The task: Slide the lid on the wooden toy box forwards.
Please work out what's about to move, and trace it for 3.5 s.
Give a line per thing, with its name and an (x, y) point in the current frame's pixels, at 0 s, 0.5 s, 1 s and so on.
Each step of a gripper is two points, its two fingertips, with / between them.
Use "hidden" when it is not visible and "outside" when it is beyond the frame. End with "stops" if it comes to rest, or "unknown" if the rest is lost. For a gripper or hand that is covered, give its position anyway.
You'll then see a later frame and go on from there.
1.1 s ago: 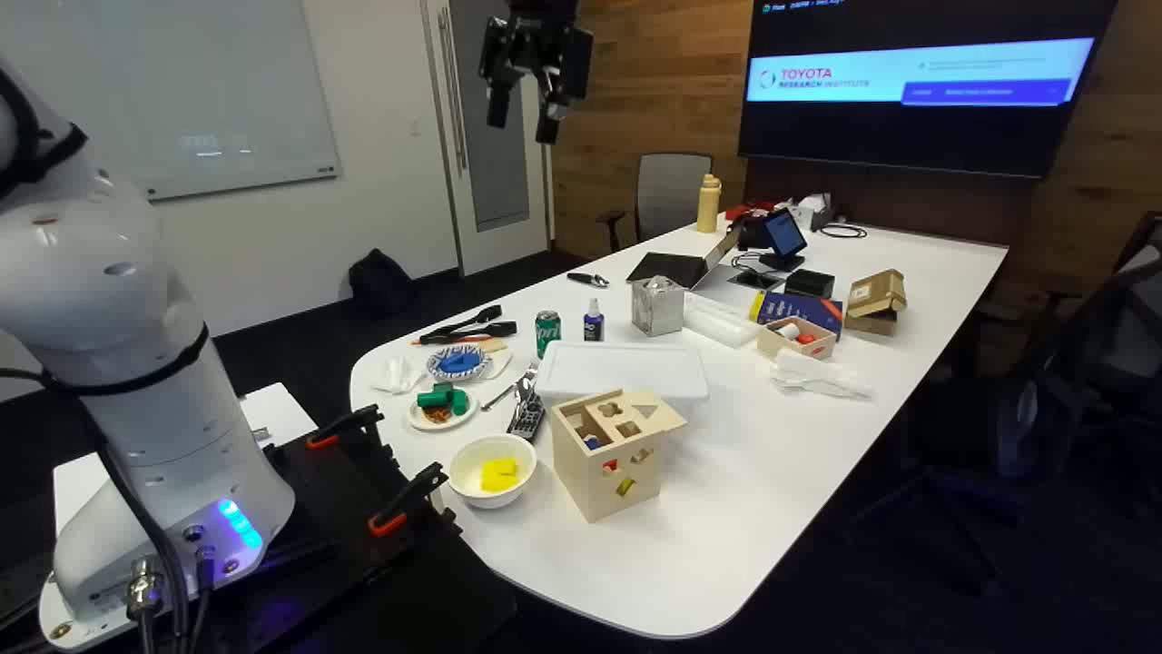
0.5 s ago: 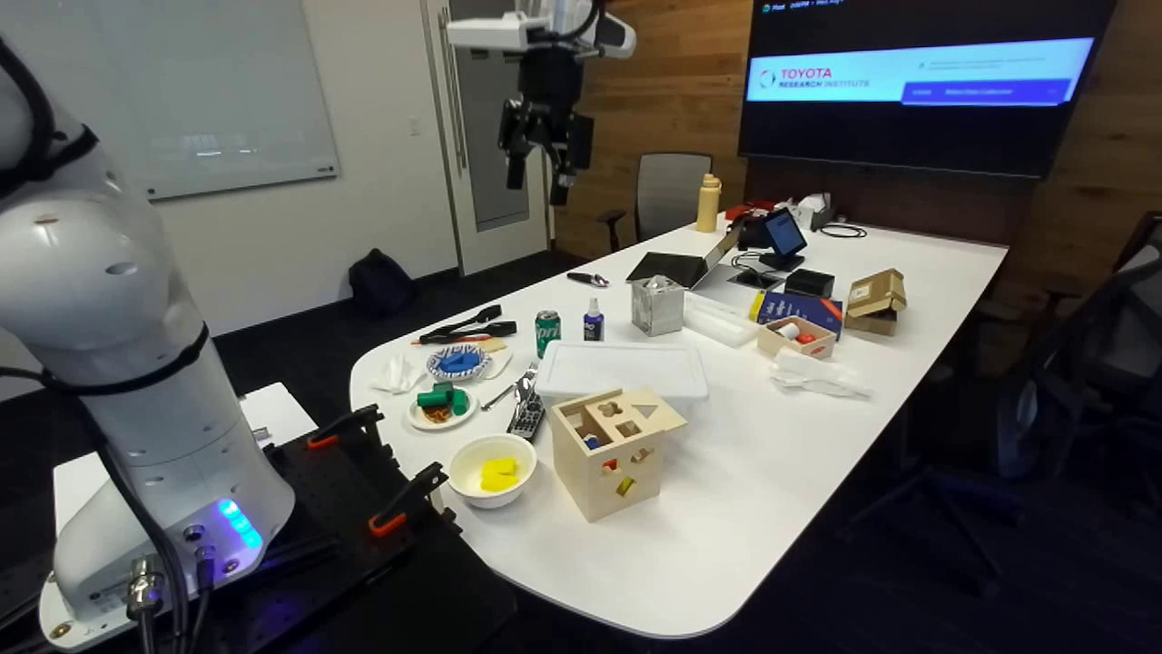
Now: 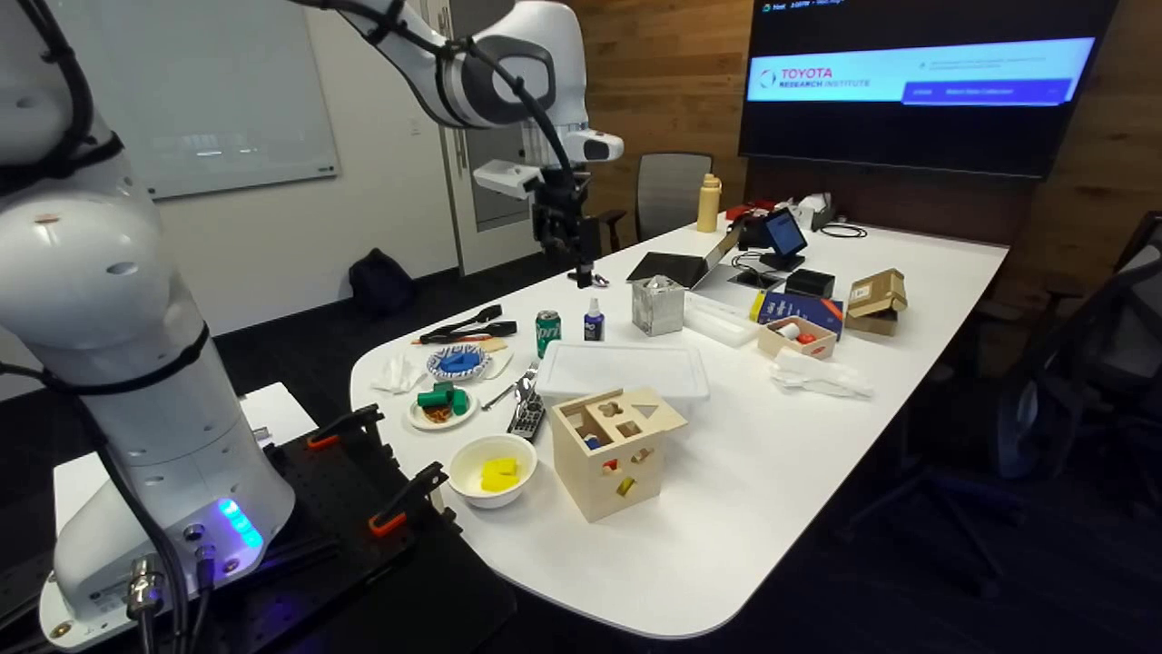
gripper: (585, 285)/(554, 271) (627, 350)/(602, 327) (637, 384)/(616, 358) (653, 405)/(635, 376) (685, 412)/(665, 384) (696, 434)/(675, 408) (688, 434)/(668, 409) (665, 435)/(646, 409)

